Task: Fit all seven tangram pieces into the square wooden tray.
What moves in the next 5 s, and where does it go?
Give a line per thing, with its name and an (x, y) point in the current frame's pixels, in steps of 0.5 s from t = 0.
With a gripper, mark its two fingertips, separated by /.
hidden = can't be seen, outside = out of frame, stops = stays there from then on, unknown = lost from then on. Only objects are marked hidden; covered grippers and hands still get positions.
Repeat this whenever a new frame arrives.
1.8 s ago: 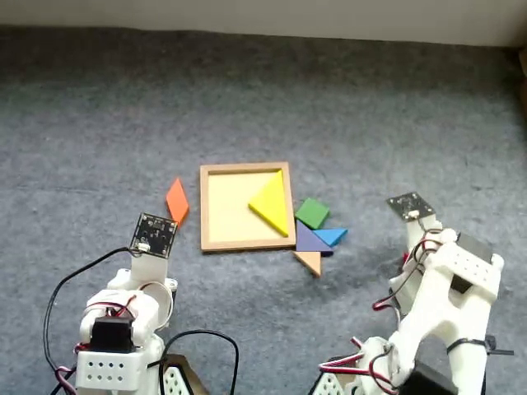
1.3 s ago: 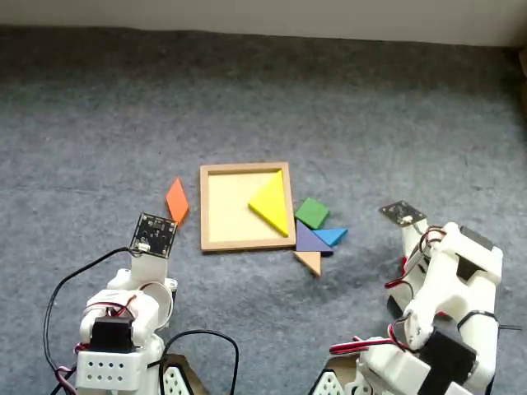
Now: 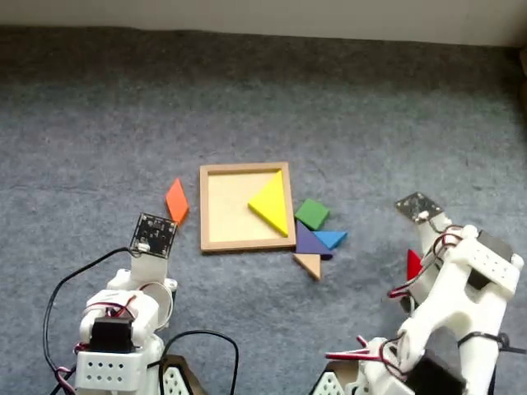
large red triangle: (421, 284) (385, 263) (343, 261) hidden hidden (288, 209) (282, 222) (279, 229) (279, 230) (273, 232) (259, 237)
right gripper: (408, 299)/(436, 285) (373, 276)/(401, 264) (314, 257)/(343, 250) (286, 230)/(316, 228) (277, 213)/(306, 216) (270, 203)/(301, 208) (267, 213)/(299, 216) (271, 214)/(301, 212) (298, 231)/(312, 228) (290, 239)/(298, 236) (274, 239)/(282, 236)

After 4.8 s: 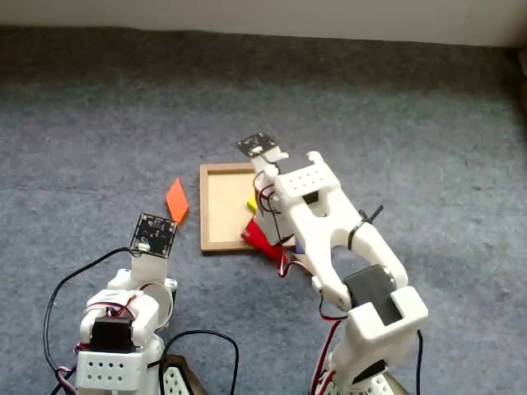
large red triangle: (263, 235) (251, 239) (250, 238) (249, 236) (248, 235) (247, 234) (242, 233) (226, 231) (219, 228) stops
right gripper: (278, 239)/(287, 235) (268, 239)/(276, 236) (265, 249)/(273, 244) (257, 251)/(264, 245) (253, 253)/(258, 246) (252, 253)/(258, 246) (251, 252)/(256, 245) (249, 249)/(253, 242) (250, 243)/(255, 235) (242, 237)/(248, 230) (226, 227)/(233, 222)

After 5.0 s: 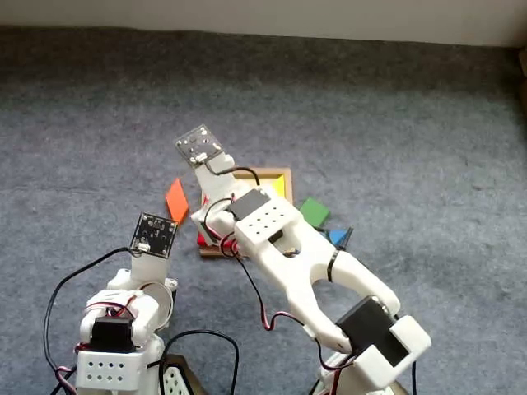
large red triangle: (219, 228) (231, 227) (239, 227) (239, 227) (239, 227) (239, 226) (239, 221) (239, 218) (240, 215) (242, 204) (244, 202)
right gripper: (226, 227)/(233, 222) (236, 222)/(244, 218) (241, 223)/(249, 218) (238, 232)/(245, 226) (235, 240)/(241, 233) (233, 239)/(239, 233) (235, 235)/(242, 230) (234, 217)/(241, 213) (228, 208)/(235, 203) (253, 197)/(261, 193) (263, 188)/(270, 184)

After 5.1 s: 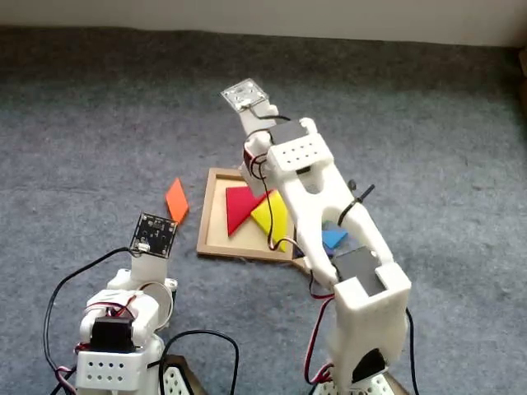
large red triangle: (245, 202) (245, 202) (245, 201) (244, 198) (243, 191) (242, 184) (240, 183) (241, 184) (242, 189) (239, 194) (236, 198)
square wooden tray: (249, 215) (249, 215) (249, 215) (248, 213) (248, 208) (248, 201) (248, 201) (248, 201) (248, 203) (248, 206) (249, 209)
right gripper: (263, 187)/(271, 183) (266, 222)/(273, 216) (255, 238)/(261, 231) (253, 225)/(259, 218) (259, 207)/(265, 201) (263, 197)/(270, 192) (245, 193)/(251, 186) (241, 188)/(246, 181) (244, 199)/(249, 193) (246, 216)/(251, 209) (248, 227)/(253, 220)

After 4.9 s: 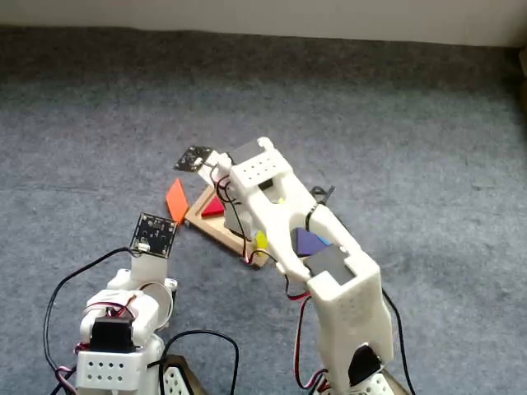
large red triangle: (236, 198) (236, 198) (236, 197) (236, 195) (236, 193) (236, 193) (238, 193) (240, 192) stops
right gripper: (247, 229)/(252, 222) (250, 218)/(255, 211) (248, 210)/(253, 204) (245, 202)/(250, 196) (244, 195)/(249, 188) (242, 199)/(247, 193) (235, 207)/(240, 200) (233, 203)/(238, 197) (238, 202)/(243, 196) stops

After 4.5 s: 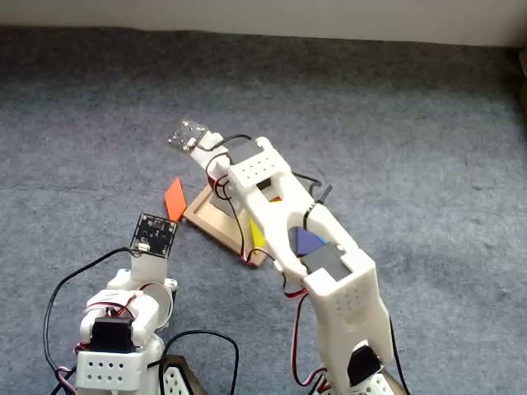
large red triangle: (245, 189) (243, 191) (240, 193) (241, 190) (243, 186) (243, 186) (243, 184) (240, 178) stops
square wooden tray: (247, 208) (247, 208) (247, 208) (241, 205) (236, 202) stops
large yellow triangle: (268, 220) (268, 220) (268, 220) (258, 219) (249, 219) stops
orange parallelogram: (175, 201) (175, 201) (175, 201) (169, 194) (162, 188) stops
right gripper: (239, 203)/(244, 197) (241, 204)/(246, 197) (244, 204)/(249, 197) (238, 195)/(242, 188) (230, 187)/(235, 181) (225, 198)/(230, 191) (229, 199)/(234, 193) (237, 189)/(241, 183) (238, 184)/(243, 178) (221, 195)/(226, 188) (236, 179)/(241, 173)

